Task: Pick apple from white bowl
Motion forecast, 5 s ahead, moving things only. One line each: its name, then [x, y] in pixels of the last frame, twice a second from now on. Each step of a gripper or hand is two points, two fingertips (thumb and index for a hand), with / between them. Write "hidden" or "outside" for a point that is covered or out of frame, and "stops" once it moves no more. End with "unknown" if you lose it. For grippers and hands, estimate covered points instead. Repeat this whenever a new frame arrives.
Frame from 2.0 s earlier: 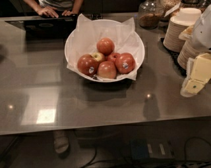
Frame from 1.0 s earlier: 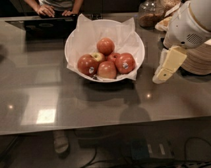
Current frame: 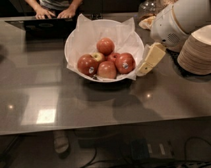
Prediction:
robot gripper: [138, 74]/[139, 25] [125, 66]/[132, 22] [113, 58]/[124, 20] [106, 55]/[117, 25] [102, 53]/[112, 31] [102, 55]/[112, 33] [100, 56]/[111, 34] [100, 56]/[111, 34] stops
human hand on the left: [55, 15]/[51, 18] [51, 15]/[46, 18] [47, 15]/[42, 18] [48, 16]/[43, 18] [48, 16]/[44, 18] [50, 17]/[45, 18] [51, 17]/[46, 18] [53, 14]/[49, 17] [54, 11]/[51, 16] [53, 12]/[51, 17] [43, 17]/[35, 19]
human hand on the right: [58, 17]/[62, 18] [60, 17]/[64, 18] [63, 17]/[67, 18] [62, 17]/[66, 18] [64, 16]/[68, 18] [62, 16]/[65, 18] stops

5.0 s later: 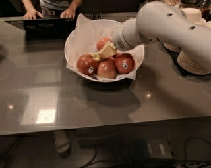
robot gripper: [99, 55]/[110, 33] [98, 55]/[110, 33] [98, 55]/[109, 34] [100, 49]/[107, 37] [100, 48]/[106, 38] [102, 43]/[108, 35] [109, 31]/[111, 28] [108, 31]/[110, 28] [107, 30]/[109, 27] [117, 27]/[118, 24] [128, 36]/[127, 33]
human hand on the left: [43, 17]/[35, 19] [42, 18]/[35, 19] [42, 15]/[35, 18] [48, 16]/[42, 19] [55, 13]/[51, 18] [50, 13]/[47, 17] [55, 11]/[55, 15] [49, 15]/[46, 18] [46, 18]/[42, 19] [52, 16]/[49, 18] [53, 15]/[49, 18]

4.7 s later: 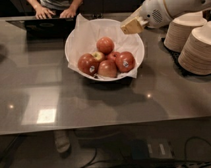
robot gripper: [121, 28]/[121, 25] [131, 40]/[130, 37] [135, 47]/[133, 44] [134, 51]/[132, 48] [131, 59]/[129, 55] [131, 73]/[128, 46] [131, 78]/[129, 42] [132, 77]/[130, 41] [129, 74]/[128, 41] [126, 70]/[125, 42] [124, 68]/[123, 43]
human hand on the left: [54, 14]/[51, 18] [53, 15]/[49, 18] [52, 16]/[47, 18] [50, 17]/[46, 19] [48, 17]/[43, 19] [49, 17]/[44, 18] [49, 16]/[45, 18] [48, 16]/[45, 18] [47, 17]/[43, 18] [46, 18]/[40, 19] [46, 18]/[39, 19]

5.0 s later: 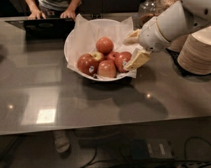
red apple with sticker: [125, 62] [125, 62] [125, 62] [125, 62] [125, 62] [125, 62] [125, 62] [125, 62] [125, 59] stops
robot gripper: [124, 68]/[123, 43] [124, 66]/[123, 44] [125, 67]/[124, 46] [127, 68]/[124, 46] [125, 70]/[122, 47] [124, 69]/[120, 46] [123, 69]/[118, 46] [122, 67]/[115, 45] [120, 62]/[112, 42] [120, 63]/[113, 37] [120, 64]/[114, 35]
human hand on the left: [46, 18]/[39, 19] [45, 17]/[40, 19] [44, 16]/[41, 18] [44, 16]/[40, 18] [45, 18]/[39, 19] [48, 17]/[43, 19] [52, 17]/[47, 18] [52, 16]/[47, 18] [47, 17]/[41, 19] [45, 18]/[38, 19] [44, 18]/[36, 19]

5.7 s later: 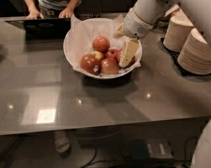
red apple with sticker: [126, 58] [126, 58] [126, 58] [126, 58] [126, 58] [126, 58] [126, 57] [125, 58] [125, 58] [126, 57] [128, 53]
robot gripper: [121, 65]/[114, 36] [123, 64]/[117, 38] [125, 64]/[120, 38] [125, 64]/[120, 40] [124, 65]/[120, 43] [122, 70]/[118, 46] [120, 72]/[118, 48] [119, 69]/[118, 49] [119, 68]/[117, 49] [120, 67]/[118, 48] [122, 63]/[118, 45]
human hand on the left: [43, 18]/[36, 19] [44, 17]/[36, 19] [46, 16]/[42, 18] stops

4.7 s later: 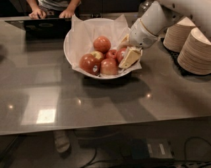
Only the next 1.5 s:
red apple with sticker: [127, 57] [127, 49] [126, 43] [124, 41]
robot gripper: [120, 67]/[118, 47] [121, 59]/[118, 42] [120, 53]/[117, 36] [119, 51]/[116, 32]

